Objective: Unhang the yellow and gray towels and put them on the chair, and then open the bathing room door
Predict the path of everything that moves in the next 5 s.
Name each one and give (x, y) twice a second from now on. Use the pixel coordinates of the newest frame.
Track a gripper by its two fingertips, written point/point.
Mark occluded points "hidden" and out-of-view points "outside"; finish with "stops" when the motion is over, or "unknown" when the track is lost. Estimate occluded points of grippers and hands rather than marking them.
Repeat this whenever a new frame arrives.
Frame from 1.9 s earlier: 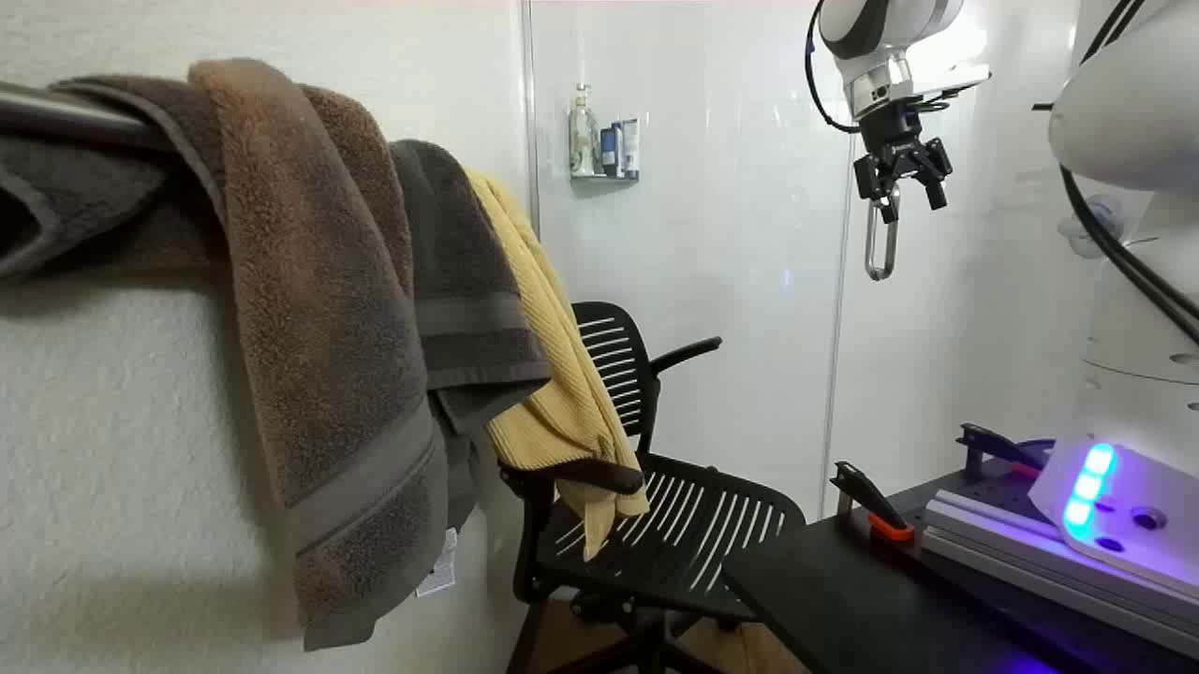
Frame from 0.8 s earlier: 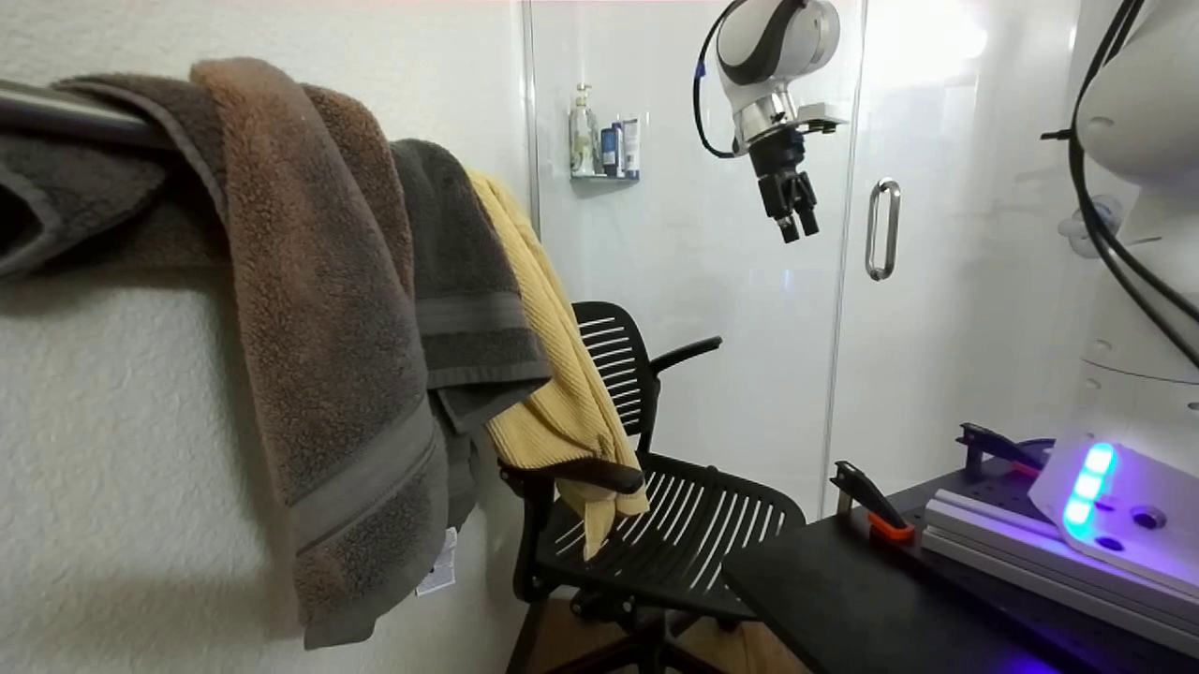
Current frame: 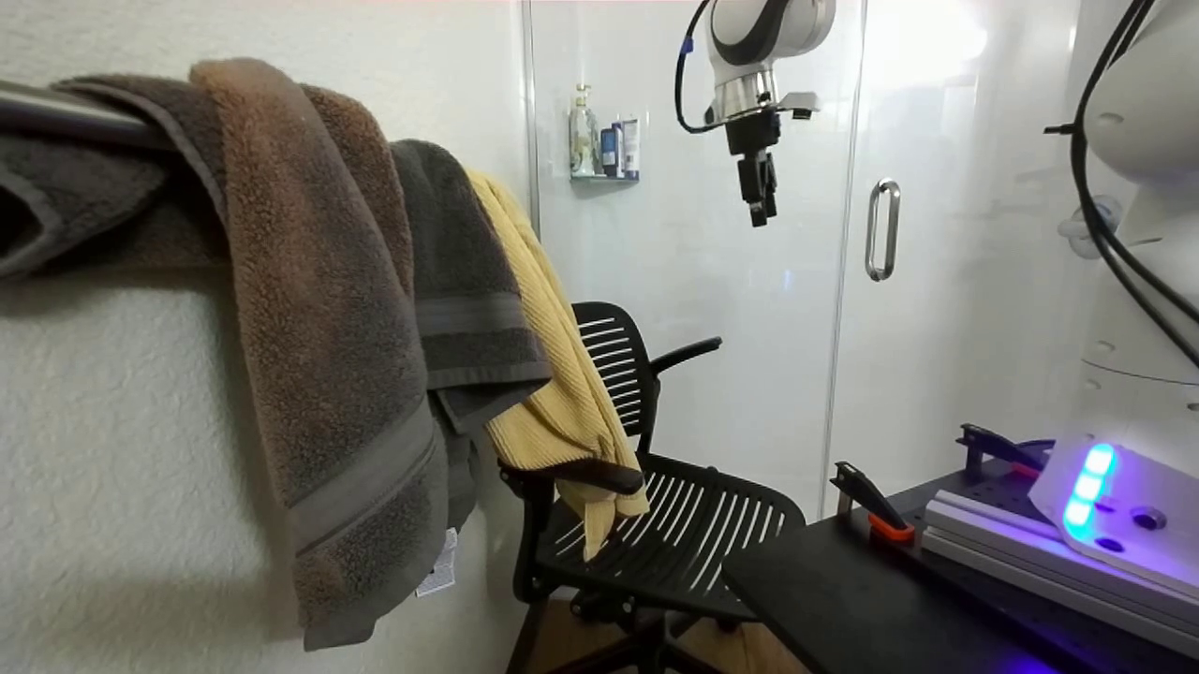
yellow towel: (547, 365) (547, 365) (547, 365) (547, 365) (547, 365) (547, 365) (547, 365) (547, 365) (548, 363) (551, 360) (556, 337)
gripper: (767, 216)/(759, 224) (674, 187)/(675, 190) (652, 184)/(653, 180) (594, 229)/(604, 219) (572, 259)/(586, 245) (551, 297)/(567, 283) (549, 293)/(558, 293) (531, 288)/(539, 285) (535, 297)/(538, 296) (549, 272)/(549, 272) (558, 214)/(558, 214)

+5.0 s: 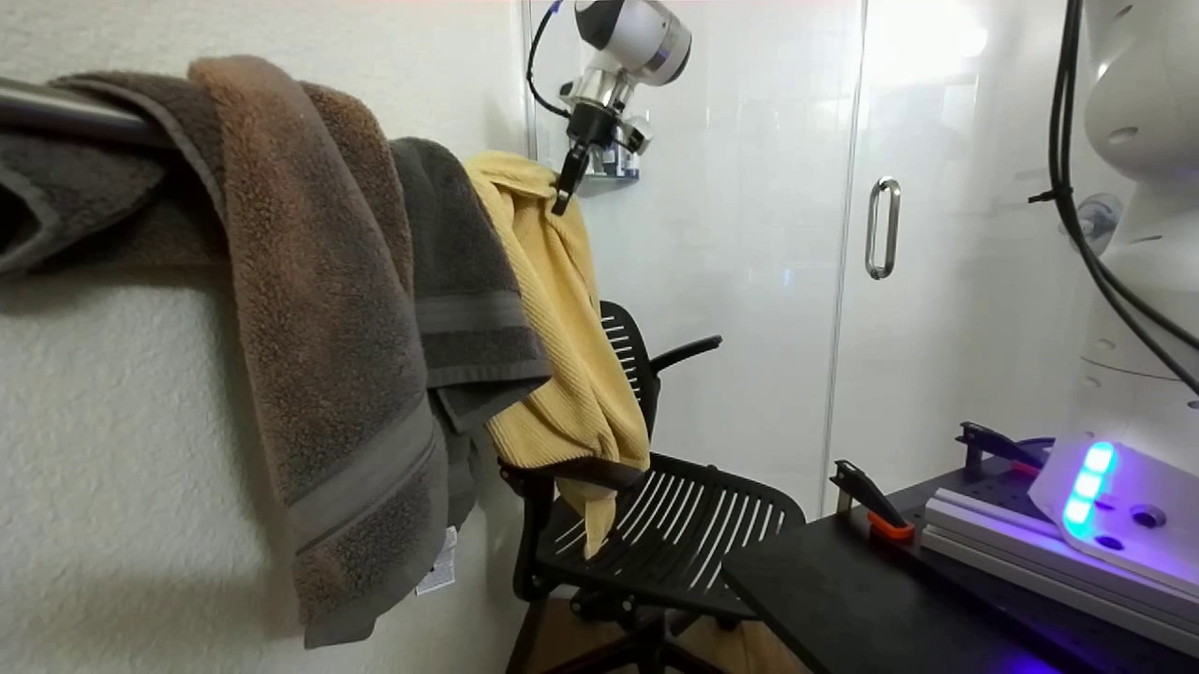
yellow towel: (556, 337) (558, 302) (555, 280) (553, 256) (552, 216) (556, 159) (603, 131) (636, 140) (649, 184) (648, 259) (625, 323)
gripper: (558, 214)/(558, 214) (565, 118)/(564, 118) (569, 61)/(568, 61) (582, 77)/(581, 77) (576, 4)/(575, 5) outside outside outside outside (701, 52)/(698, 54) (674, 149)/(671, 150)

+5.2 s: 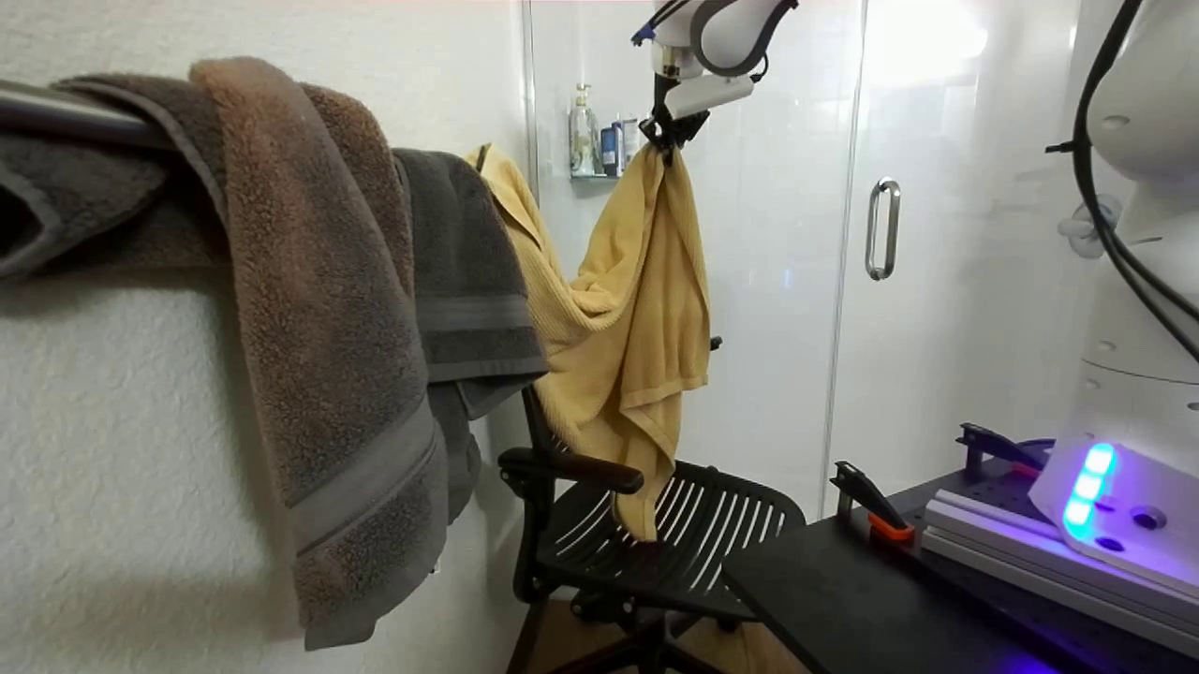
yellow towel: (613, 341) (592, 400) (580, 428) (579, 429) (579, 429) (579, 423) (577, 399) (577, 411) (577, 408) (579, 375) (607, 328)
gripper: (669, 161)/(667, 162) (657, 169)/(638, 172) (660, 165)/(629, 170) (603, 148)/(561, 139) (535, 164)/(489, 144) (548, 182)/(502, 164) (561, 186)/(516, 169) (539, 186)/(506, 172) (529, 184)/(521, 181) (575, 163)/(573, 163) (651, 72)/(649, 72)

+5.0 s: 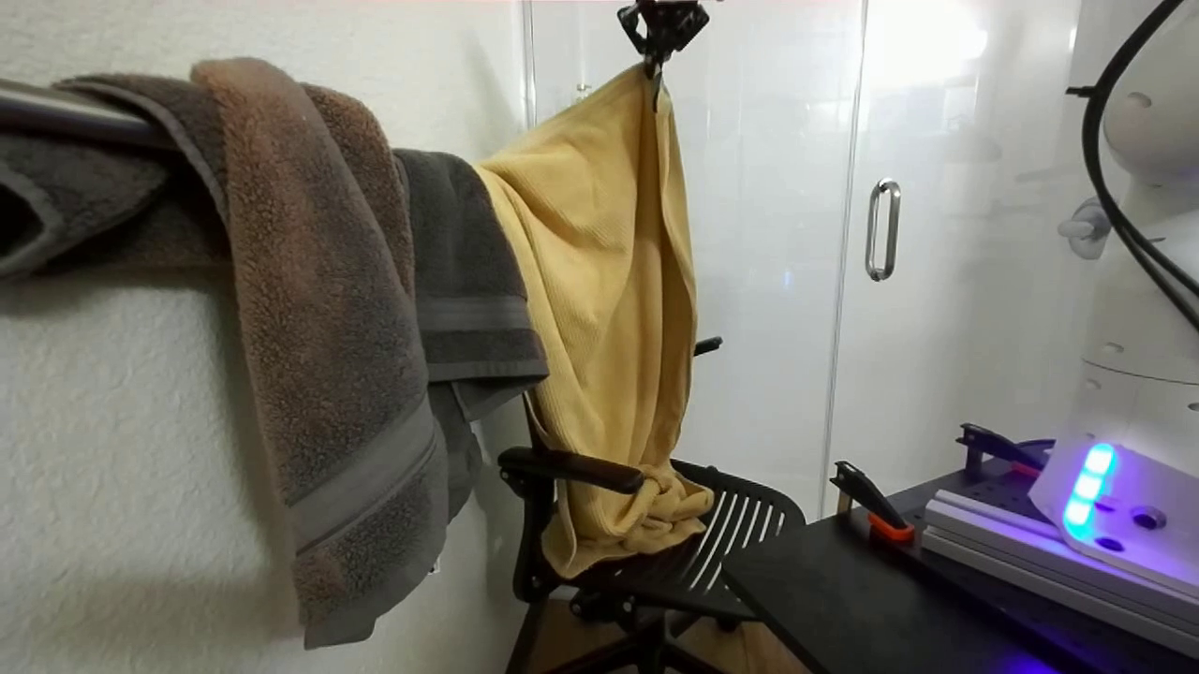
yellow towel: (607, 328) (685, 356) (763, 384) (751, 382) (717, 384) (668, 408) (647, 441) (649, 478) (651, 497) (652, 507) (652, 507)
gripper: (651, 72)/(649, 72) (766, 49)/(763, 50) (850, 78)/(847, 79) (821, 66)/(818, 65) (728, 78)/(725, 77) (618, 142)/(616, 141) (587, 196)/(570, 197) (635, 259)/(601, 265) (630, 264)/(596, 269) (607, 281)/(571, 290) (596, 244)/(554, 259)

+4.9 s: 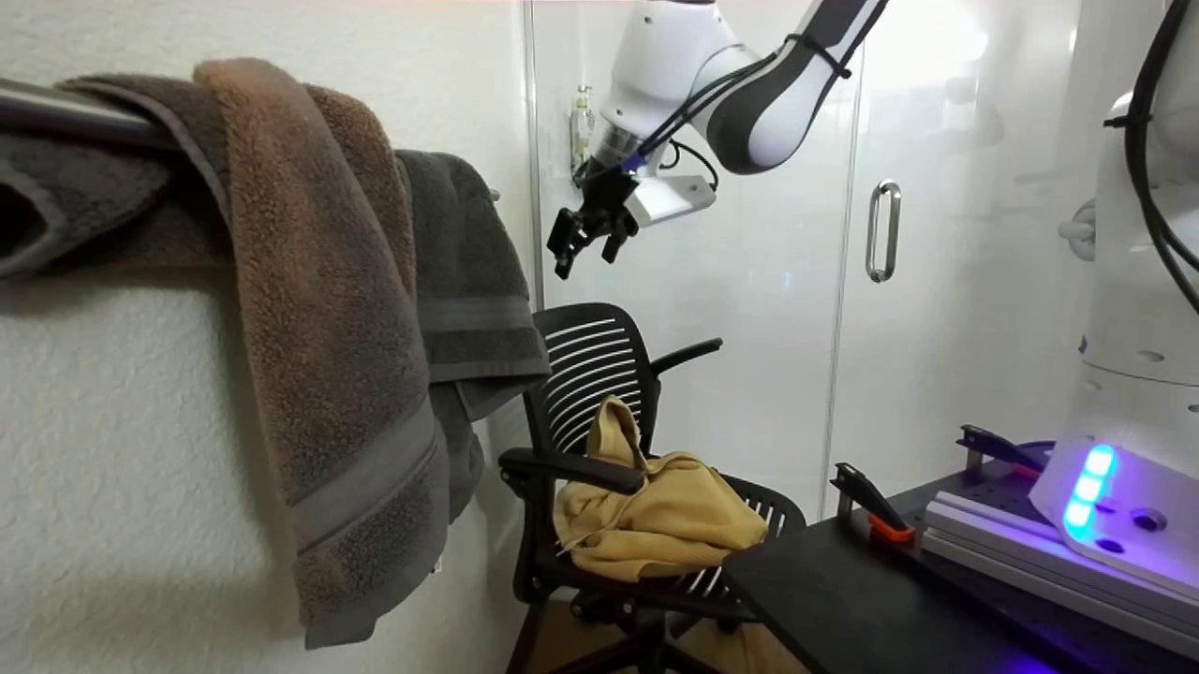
gray towel: (461, 320) (461, 320) (461, 320) (459, 322) (453, 326) (453, 326) (453, 325) (453, 320) (453, 313) (469, 227) (534, 142)
gripper: (601, 257)/(560, 272) (594, 158)/(546, 158) (599, 159)/(551, 145) (570, 199)/(526, 171) (460, 269)/(400, 238) (476, 286)/(415, 270) (499, 307)/(453, 311) (490, 300)/(476, 304) (480, 238)/(476, 239) (501, 58)/(497, 58) outside

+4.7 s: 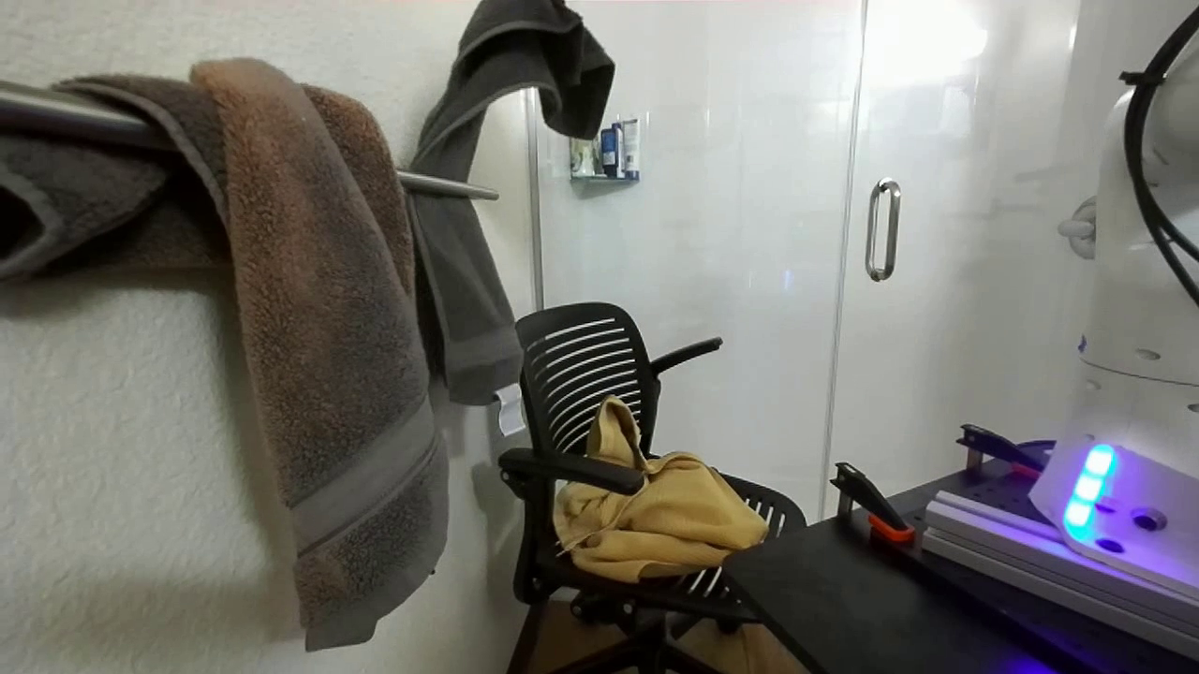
gray towel: (485, 176) (577, 112) (649, 144) (729, 214) (664, 278) (635, 339) (632, 393) (617, 483) stops
gripper: outside outside (792, 14)/(789, 14) (754, 82)/(751, 81) (671, 104)/(669, 102) (647, 185)/(645, 183) (628, 230)/(622, 228) (634, 239)/(617, 234) (663, 220)/(616, 220) (745, 115)/(684, 135) (844, 43)/(772, 62)

